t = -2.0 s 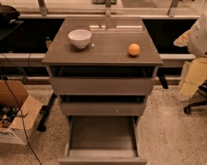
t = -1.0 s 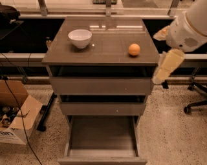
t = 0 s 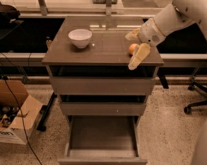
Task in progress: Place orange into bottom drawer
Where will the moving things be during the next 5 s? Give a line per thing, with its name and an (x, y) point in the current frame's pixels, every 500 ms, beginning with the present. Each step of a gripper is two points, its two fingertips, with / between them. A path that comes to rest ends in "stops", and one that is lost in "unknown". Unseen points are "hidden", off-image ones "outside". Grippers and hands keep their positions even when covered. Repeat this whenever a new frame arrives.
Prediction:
orange: (134, 50) (134, 50) (134, 50) (134, 50) (134, 50) (134, 50) (134, 50) (134, 49) (133, 47) (132, 51) (130, 67)
robot gripper: (130, 68)/(126, 37) (129, 67)/(128, 38) (128, 66)/(131, 39) (128, 65)/(135, 39) (131, 64)/(140, 39) (131, 63)/(141, 39) (128, 60)/(136, 40) (128, 56)/(133, 45) (127, 52)/(131, 44) (125, 57)/(129, 47) (123, 73)/(127, 63)

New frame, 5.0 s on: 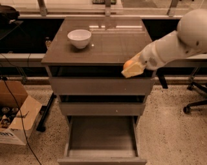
orange: (130, 67) (131, 82) (131, 98) (129, 111) (125, 119) (122, 126) (118, 129) (117, 133) (113, 137) (109, 140) (106, 142)
robot gripper: (123, 73)/(127, 63) (123, 88)/(127, 79) (124, 102)/(127, 94) (122, 115)/(125, 107) (118, 123)/(121, 116) (116, 129)/(119, 123) (113, 131)/(116, 127) (112, 136)/(115, 131) (109, 139)/(111, 134) (104, 142)/(107, 137) (101, 145)/(104, 140)

